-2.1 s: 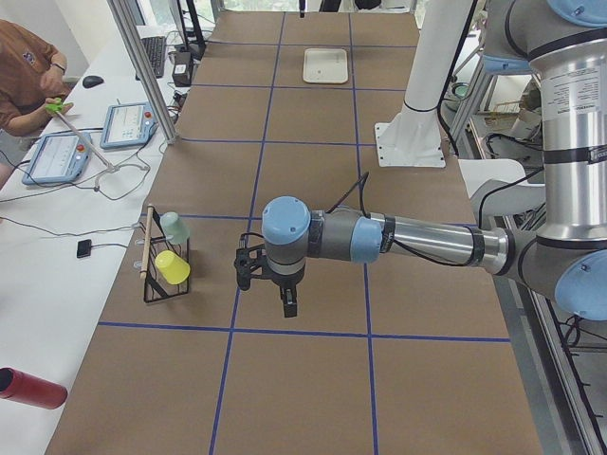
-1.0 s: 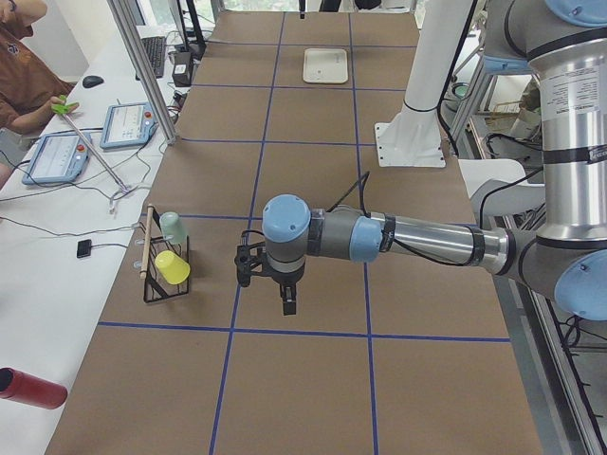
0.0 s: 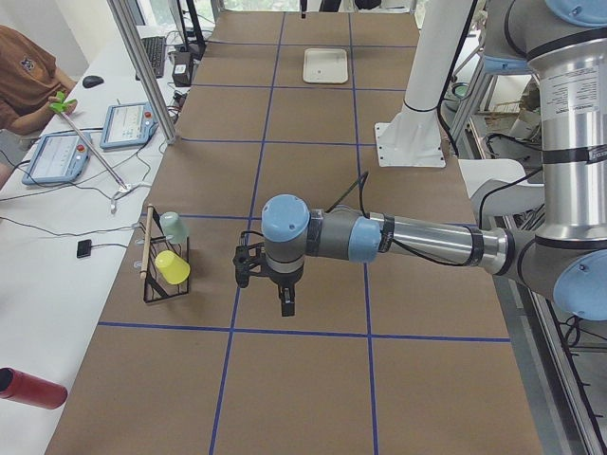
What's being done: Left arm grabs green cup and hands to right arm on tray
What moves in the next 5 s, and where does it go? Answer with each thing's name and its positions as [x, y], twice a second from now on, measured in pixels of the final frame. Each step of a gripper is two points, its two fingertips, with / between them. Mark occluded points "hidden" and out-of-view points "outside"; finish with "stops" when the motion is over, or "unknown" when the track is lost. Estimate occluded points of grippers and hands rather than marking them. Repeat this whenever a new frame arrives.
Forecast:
robot's left gripper: [286, 310]/[284, 276] [270, 293]/[272, 262] [232, 247]/[237, 219] [208, 218]/[212, 193] [194, 223]/[198, 201] [190, 232]/[193, 212] [183, 231]/[187, 211] [176, 232]/[180, 212] [169, 234]/[173, 214] stops

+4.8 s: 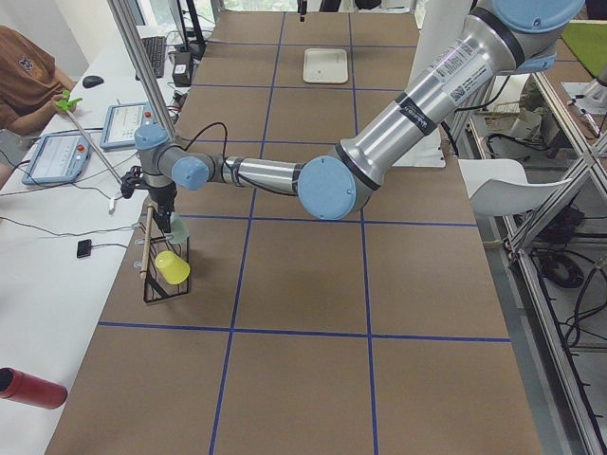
pale green cup: [175, 227] [175, 227] [173, 220] [176, 203] [191, 165] [216, 132] [248, 103] [266, 78] [277, 56] [289, 34] [296, 27]
robot's left gripper: [168, 231]/[172, 213] [170, 232]/[173, 214] [170, 227]/[172, 212] [165, 200]/[166, 184] [178, 169]/[177, 153] [224, 126]/[217, 110] [259, 97]/[251, 81] [268, 84]/[258, 69] [274, 62]/[263, 46] [291, 47]/[279, 31] [303, 39]/[290, 24]
robot's right gripper: [302, 22]/[300, 14] [302, 22]/[300, 14] [302, 23]/[300, 15] [301, 23]/[299, 15] [300, 23]/[297, 15] [294, 24]/[292, 17] [281, 27]/[282, 23] [277, 29]/[280, 30] [279, 28]/[284, 34] [290, 25]/[292, 36] [302, 26]/[301, 43]

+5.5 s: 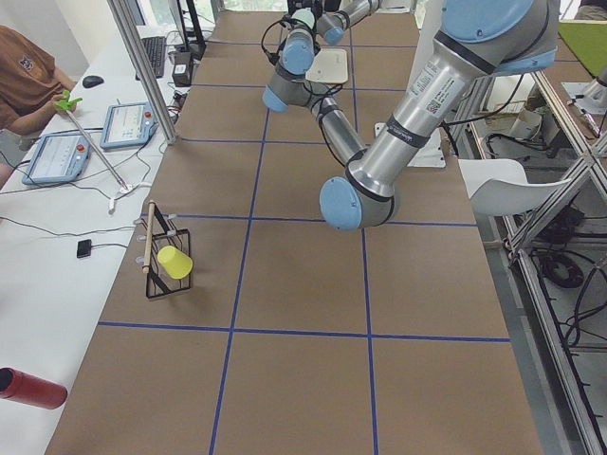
pale green cup: [303, 21] [306, 19] [309, 16] [312, 14] [313, 15] [314, 15] [316, 15] [316, 18] [311, 27] [303, 36] [292, 45]
robot's left gripper: [308, 36]/[293, 21] [313, 30]/[298, 16] [317, 27]/[302, 14] [318, 26]/[303, 14] [318, 27]/[303, 14] [318, 28]/[303, 17] [320, 29]/[305, 17] [324, 31]/[303, 14] [317, 48]/[298, 28] [295, 71]/[280, 46] [275, 102]/[262, 76]
robot's right gripper: [308, 21]/[309, 43] [309, 20]/[311, 42] [313, 19]/[314, 42] [316, 24]/[317, 38] [318, 25]/[318, 36] [317, 24]/[318, 34] [317, 29]/[318, 30] [317, 30]/[317, 31] [313, 39]/[313, 40] [304, 62]/[304, 63] [288, 61]/[288, 62]

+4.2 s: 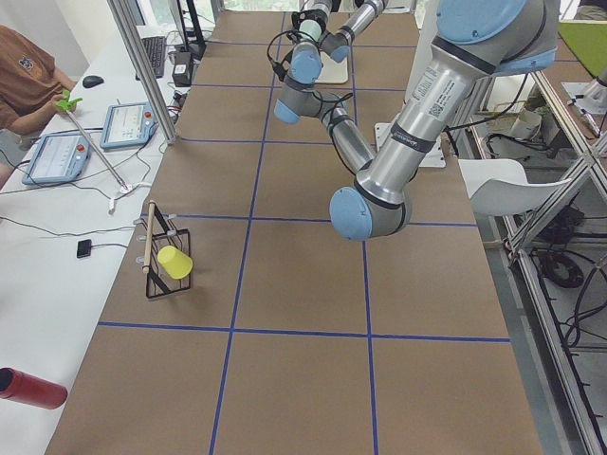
pale green cup: [309, 31] [298, 40] [286, 49] [289, 48] [297, 44] [304, 43] [313, 45] [320, 50] [323, 56] stops
robot's left gripper: [308, 61]/[291, 38] [284, 85]/[270, 59] [267, 116]/[255, 90] [256, 130]/[245, 103] [250, 136]/[238, 110] [250, 142]/[238, 115] [252, 141]/[240, 115] [252, 140]/[240, 114] [252, 139]/[241, 112] [252, 139]/[241, 112] [248, 143]/[238, 116]
robot's right gripper: [308, 51]/[308, 52] [297, 67]/[297, 68] [286, 52]/[286, 52] [289, 44]/[289, 45] [292, 43]/[293, 43] [308, 39]/[308, 39] [319, 43]/[319, 43] [323, 49]/[323, 49] [324, 53]/[324, 52] [324, 54]/[324, 51] [318, 42]/[318, 36]

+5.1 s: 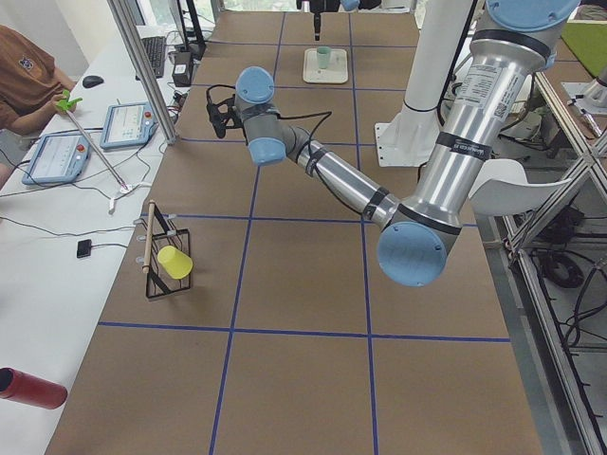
robot's left gripper: [247, 147]/[238, 119] [241, 204]/[241, 175] [236, 266]/[246, 237] [256, 294]/[264, 263] [263, 303]/[273, 271] [267, 308]/[277, 275] [269, 310]/[278, 277] [269, 320]/[276, 285] [268, 320]/[275, 285] [269, 319]/[276, 285] [267, 314]/[274, 279]
robot's right gripper: [316, 39]/[316, 32] [307, 22]/[307, 15] [305, 18]/[305, 11] [302, 14]/[301, 7] [300, 14]/[299, 6] [298, 14]/[297, 5] [299, 16]/[298, 7] [301, 14]/[301, 5] stops

